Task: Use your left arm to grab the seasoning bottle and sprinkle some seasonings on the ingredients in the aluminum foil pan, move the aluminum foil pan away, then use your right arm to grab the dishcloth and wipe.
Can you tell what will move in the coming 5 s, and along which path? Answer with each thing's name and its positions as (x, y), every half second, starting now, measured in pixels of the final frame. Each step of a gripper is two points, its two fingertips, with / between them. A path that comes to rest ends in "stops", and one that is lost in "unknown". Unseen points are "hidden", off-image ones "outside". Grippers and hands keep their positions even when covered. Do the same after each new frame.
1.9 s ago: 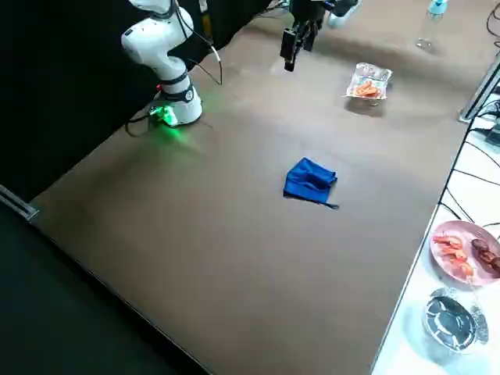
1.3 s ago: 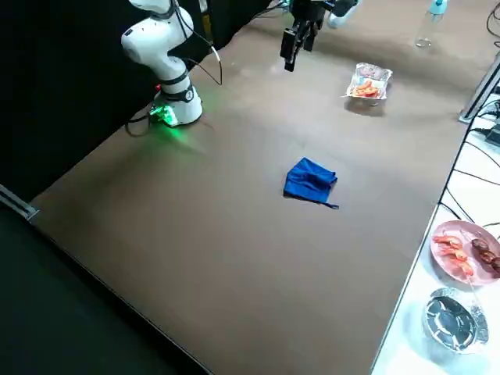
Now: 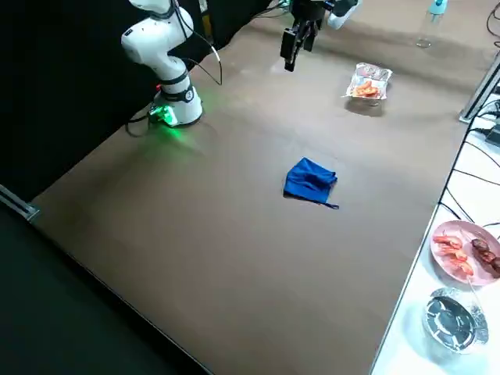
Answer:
right gripper: outside outside outside outside (425, 13)/(446, 18) (426, 13)/(445, 18) (427, 10)/(446, 15) (428, 7)/(446, 11) (430, 5)/(447, 8) outside outside

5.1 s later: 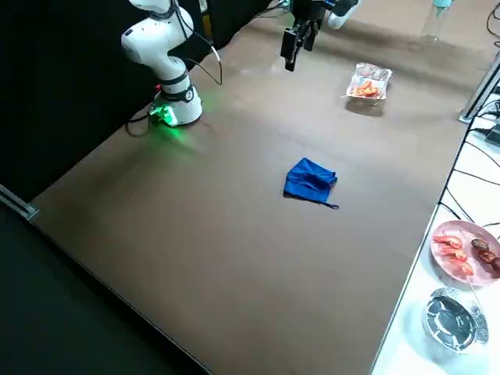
clear seasoning bottle with blue cap: (437, 16) (420, 11) (406, 15) (402, 23) (400, 31) (398, 39) (395, 43) (393, 46) stops

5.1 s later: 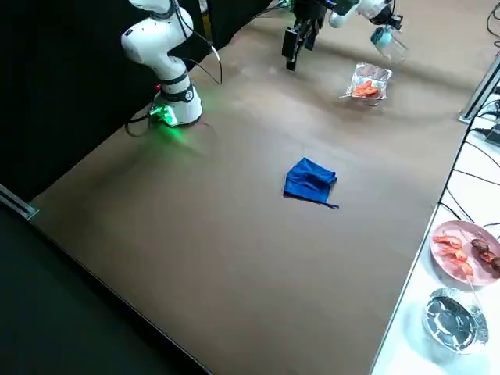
clear seasoning bottle with blue cap: (389, 45) (413, 18) (432, 5) (442, 4) (441, 10) (439, 17) stops
right gripper: (382, 27)/(396, 31) outside outside outside outside (440, 1)/(455, 5) outside outside outside outside (384, 53)/(388, 48)

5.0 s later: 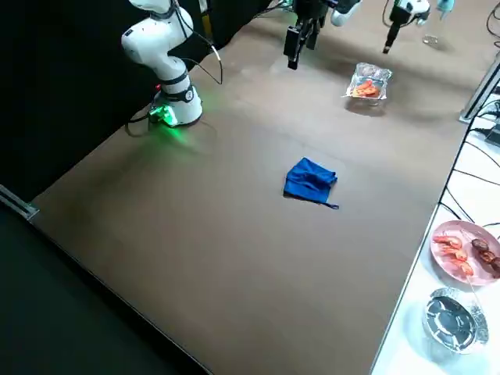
aluminum foil pan with shrimp: (369, 84) (369, 84) (367, 83) (358, 80) (347, 76) (328, 69) (309, 62) stops
left gripper: (292, 68)/(310, 48) (292, 68)/(310, 48) (292, 68)/(310, 48) (294, 67)/(311, 47) (295, 66)/(313, 46) (296, 65)/(313, 46) (296, 65)/(313, 45) (303, 101)/(317, 84) (310, 138)/(320, 123) (316, 170)/(323, 157) (319, 184)/(325, 171)
right gripper: (384, 53)/(388, 48) (376, 64)/(379, 59) (368, 72)/(370, 68) (361, 65)/(363, 61) (352, 57)/(354, 54) (335, 51)/(338, 47) (318, 45)/(321, 41) (342, 39)/(345, 34) (366, 33)/(370, 28) (389, 26)/(393, 20) (410, 9)/(413, 4)

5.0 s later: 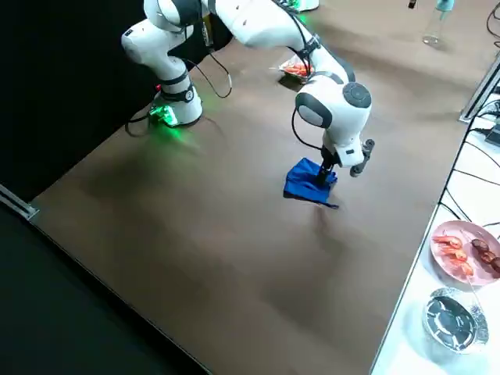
blue dishcloth: (309, 182) (308, 181) (307, 180) (326, 150) (345, 119) (361, 95) (362, 93) (360, 96) (358, 98) (358, 100) (346, 121)
left gripper: (319, 184)/(325, 171) (317, 181)/(321, 172) (315, 177)/(317, 173) (333, 146)/(334, 142) (351, 114)/(352, 112) (365, 89)/(366, 87) (365, 90)/(366, 87) (364, 93)/(365, 90) (363, 96)/(363, 93) (363, 98)/(364, 96) (352, 118)/(353, 115)

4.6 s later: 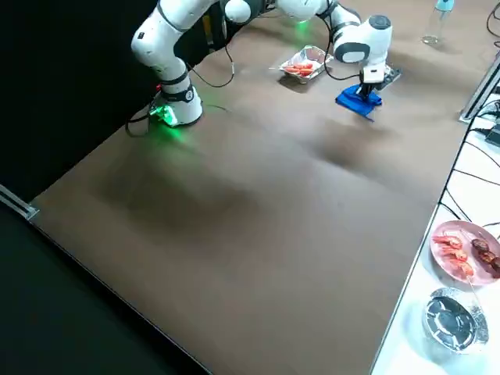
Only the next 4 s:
blue dishcloth: (359, 100) (343, 126) (328, 153) (314, 177) stops
left gripper: (363, 98)/(364, 96) (349, 122)/(350, 120) (335, 146)/(337, 144) (322, 169)/(325, 165) (328, 167)/(332, 160) (333, 166)/(339, 155) (336, 144)/(344, 128) (333, 106)/(345, 86) (330, 99)/(344, 80)

